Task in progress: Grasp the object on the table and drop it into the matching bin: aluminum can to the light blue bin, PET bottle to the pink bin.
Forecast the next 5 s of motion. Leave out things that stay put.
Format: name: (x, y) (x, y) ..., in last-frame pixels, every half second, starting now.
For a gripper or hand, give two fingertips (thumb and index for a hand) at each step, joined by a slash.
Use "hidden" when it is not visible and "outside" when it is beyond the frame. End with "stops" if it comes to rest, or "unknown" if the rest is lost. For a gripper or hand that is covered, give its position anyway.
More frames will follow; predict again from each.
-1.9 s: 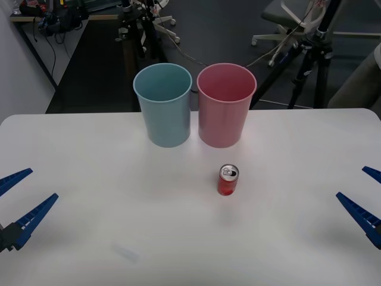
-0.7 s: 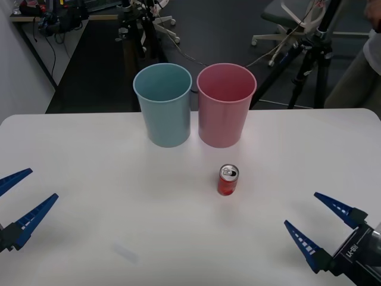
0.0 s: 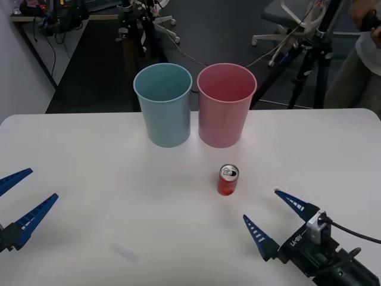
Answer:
red aluminum can: (228, 180) (228, 180) (228, 180) (228, 180) (228, 180) (228, 180) (227, 176) (224, 171) (222, 165) (220, 150) (211, 117)
hand on the left: (369, 11)/(360, 26) (363, 11)/(353, 26) (360, 10)/(349, 25) (357, 7)/(346, 22) (356, 6)/(344, 20) (355, 6)/(344, 20) (356, 5)/(345, 16) (357, 3)/(347, 12) (359, 1)/(349, 7) outside outside
hand on the right: (379, 28)/(373, 30) (375, 24)/(367, 28) (372, 21)/(363, 25) (369, 18)/(359, 23) (369, 16)/(358, 21) (369, 16)/(358, 21) (370, 14)/(359, 19) (372, 11)/(361, 15) (374, 9)/(363, 12) (376, 2)/(365, 6) outside
robot's right gripper: (247, 217)/(276, 194) (230, 209)/(258, 188) (219, 198)/(246, 178) (211, 190)/(238, 171) (208, 184)/(236, 166) (208, 184)/(235, 166) (215, 179)/(226, 171) (218, 176)/(220, 174) (214, 161)/(216, 159) (212, 142)/(214, 141) (201, 110)/(204, 108)

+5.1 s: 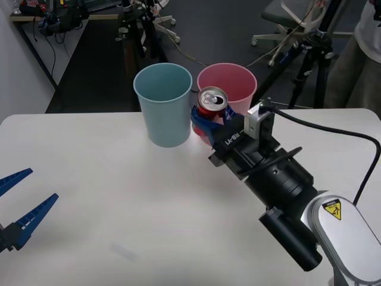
red aluminum can: (210, 112) (189, 62) (174, 49) (167, 46) (163, 45) (164, 68) (165, 95) hidden hidden hidden hidden
robot's right gripper: (198, 102)/(201, 100) (179, 51)/(182, 50) (166, 41)/(169, 40) (159, 35)/(161, 34) (158, 42)/(161, 41) (156, 42)/(163, 40) (140, 46)/(177, 37) (139, 47)/(175, 38) (140, 52)/(179, 41) (177, 87)/(214, 70) (233, 126)/(263, 108)

